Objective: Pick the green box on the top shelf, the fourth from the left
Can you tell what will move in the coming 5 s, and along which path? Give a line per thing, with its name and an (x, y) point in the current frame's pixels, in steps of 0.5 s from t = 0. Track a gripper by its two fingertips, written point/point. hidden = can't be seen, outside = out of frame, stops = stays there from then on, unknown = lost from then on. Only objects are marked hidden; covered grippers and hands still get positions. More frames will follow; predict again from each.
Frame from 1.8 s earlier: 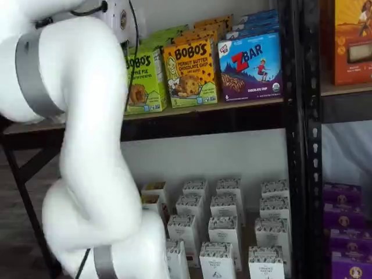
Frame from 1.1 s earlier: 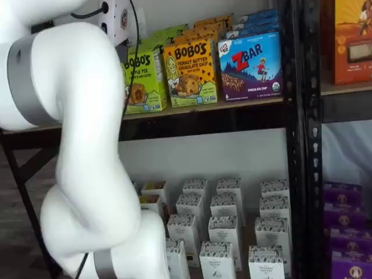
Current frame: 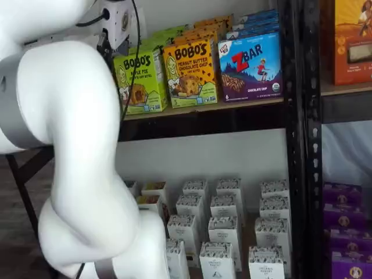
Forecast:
robot gripper: (105, 69)/(114, 65) (105, 69)/(114, 66) (107, 68)/(116, 65) (110, 66)/(120, 63) (111, 65)/(123, 61) (111, 64)/(126, 60) (111, 64)/(128, 60) (111, 64)/(131, 60) (111, 65)/(133, 61) stops

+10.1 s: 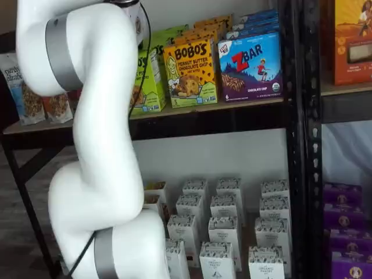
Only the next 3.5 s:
green Bobo's apple pie box: (138, 82) (138, 82) (137, 82) (137, 81) (136, 80) (136, 79) (135, 76) (132, 76)
robot gripper: (114, 67)/(141, 63) (113, 67)/(140, 63) (113, 67)/(140, 63) (112, 66)/(139, 62) (112, 65)/(139, 61) (111, 63)/(138, 59) (109, 59)/(136, 55) (105, 58)/(132, 54)

